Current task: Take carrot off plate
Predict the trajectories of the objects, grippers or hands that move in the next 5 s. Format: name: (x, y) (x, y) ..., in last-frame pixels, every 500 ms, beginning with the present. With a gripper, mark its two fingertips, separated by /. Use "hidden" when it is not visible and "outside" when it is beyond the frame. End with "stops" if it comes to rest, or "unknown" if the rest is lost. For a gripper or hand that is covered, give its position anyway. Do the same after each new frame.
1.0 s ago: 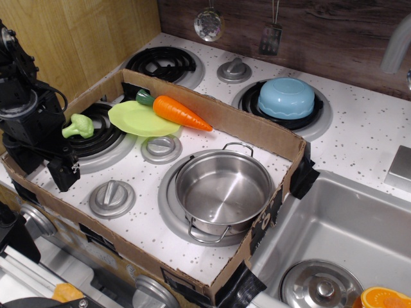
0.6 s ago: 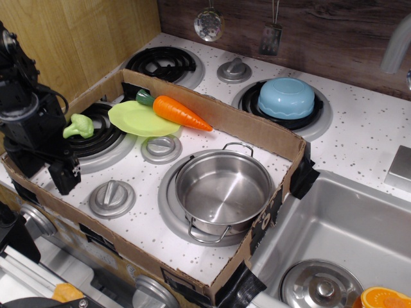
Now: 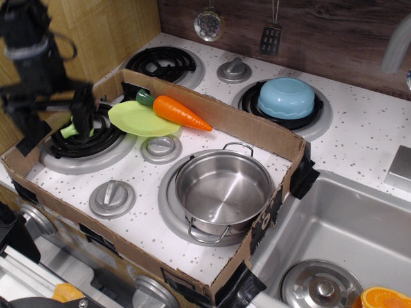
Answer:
orange toy carrot: (174, 111) (174, 111) (174, 111) (174, 111) (174, 112) (174, 111) (170, 111) (174, 111) (173, 112) (150, 113) (122, 116)
black robot gripper: (35, 140)/(85, 137) (66, 110)/(113, 97) (113, 89)/(157, 77) (133, 106)/(169, 89) (143, 121)/(172, 101) (150, 124)/(176, 101) (153, 128)/(177, 103) (158, 125)/(181, 104) (160, 121)/(178, 108) (134, 121)/(154, 107) (103, 124)/(126, 109)

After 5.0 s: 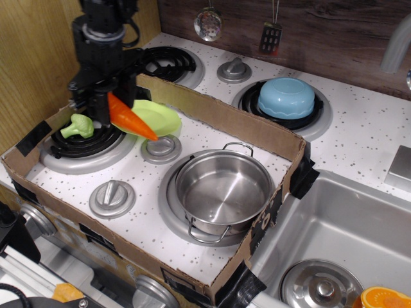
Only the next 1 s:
orange toy carrot: (122, 116) (101, 159) (116, 198)
black robot gripper: (103, 124)/(126, 109) (81, 169)/(104, 153) (96, 209)/(118, 191)

